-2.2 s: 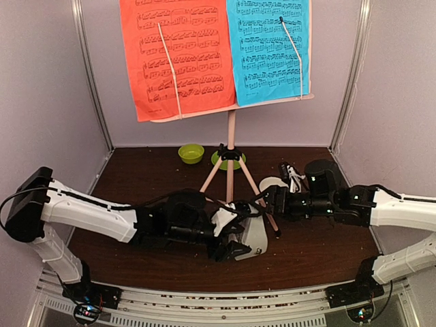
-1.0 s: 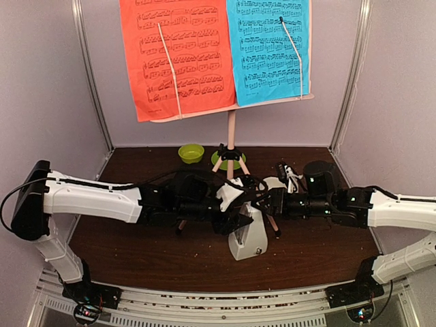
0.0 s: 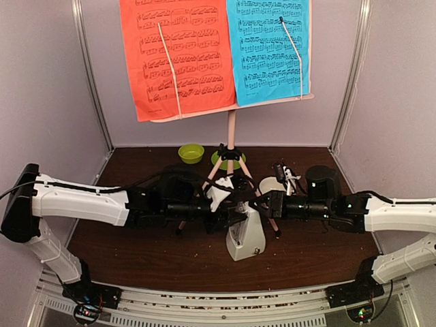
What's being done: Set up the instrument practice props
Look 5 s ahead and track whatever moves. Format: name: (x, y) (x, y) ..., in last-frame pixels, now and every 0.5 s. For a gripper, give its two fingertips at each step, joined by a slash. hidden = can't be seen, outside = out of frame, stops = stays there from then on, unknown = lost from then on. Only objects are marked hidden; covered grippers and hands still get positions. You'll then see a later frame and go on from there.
white metronome: (247, 234) (247, 234) (247, 234) (247, 234) (247, 234) (247, 234) (247, 234) (247, 234) (240, 235) (231, 238) (227, 232)
clear plastic metronome cover: (238, 225) (228, 223) (184, 208) (164, 191) (155, 181) (153, 186) stops
left gripper: (247, 217)/(243, 209) (232, 213)/(228, 205) (188, 193)/(183, 188) (170, 176)/(162, 174) (162, 166)/(153, 166) (163, 167)/(149, 167) (151, 156)/(149, 146) (152, 180)/(150, 173) (147, 179)/(146, 173) (145, 189)/(144, 184) (145, 192)/(144, 187)
right gripper: (248, 205)/(250, 201) (247, 205)/(248, 201) (244, 204)/(246, 200) (243, 200)/(244, 195) (242, 195)/(243, 190) (237, 197)/(238, 191) (240, 208)/(238, 201) (243, 217)/(242, 207) (239, 216)/(238, 207) (225, 220)/(232, 210) (219, 218)/(228, 208)

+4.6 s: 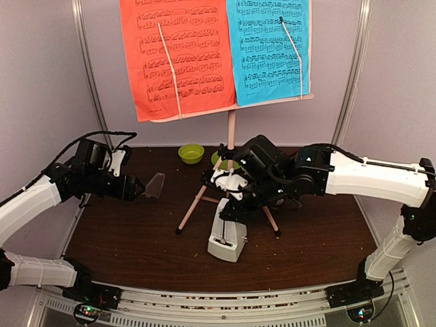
left gripper: (145, 191)/(144, 186) (145, 192)/(143, 187) (144, 193)/(143, 189) (149, 192)/(147, 187) (154, 193)/(152, 189) (159, 195)/(158, 191) (160, 194)/(159, 190) (161, 193)/(159, 189) (162, 194)/(160, 190) (165, 197)/(163, 193) (167, 199)/(165, 196)
right gripper: (219, 216)/(228, 206) (219, 219)/(228, 208) (219, 221)/(228, 210) (230, 206)/(235, 203) (236, 210)/(239, 207) (222, 217)/(224, 215) (226, 219)/(228, 215) (225, 219)/(228, 216) (229, 218)/(232, 215) (236, 216)/(239, 213) (243, 214)/(246, 211)

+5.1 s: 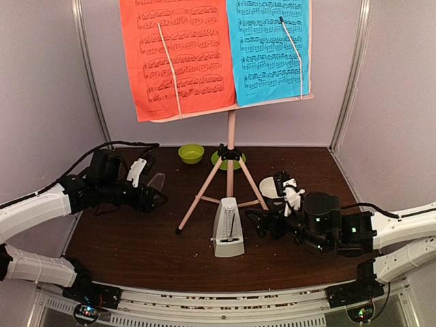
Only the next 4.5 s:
left gripper: (168, 200)/(166, 197) (169, 201)/(167, 198) (170, 202)/(168, 198) (171, 202)/(169, 198) (173, 200)/(171, 196) (167, 187)/(165, 183) (158, 171)/(156, 166) (151, 173)/(148, 168) (145, 205)/(143, 201) (143, 222)/(141, 217)
right gripper: (245, 213)/(248, 211) (238, 215)/(240, 212) (231, 217)/(233, 214) (254, 220)/(256, 217) (277, 213)/(280, 210) (291, 199)/(293, 196) (301, 183)/(303, 179) (305, 184)/(307, 180) (299, 212)/(301, 209) (298, 225)/(300, 222)

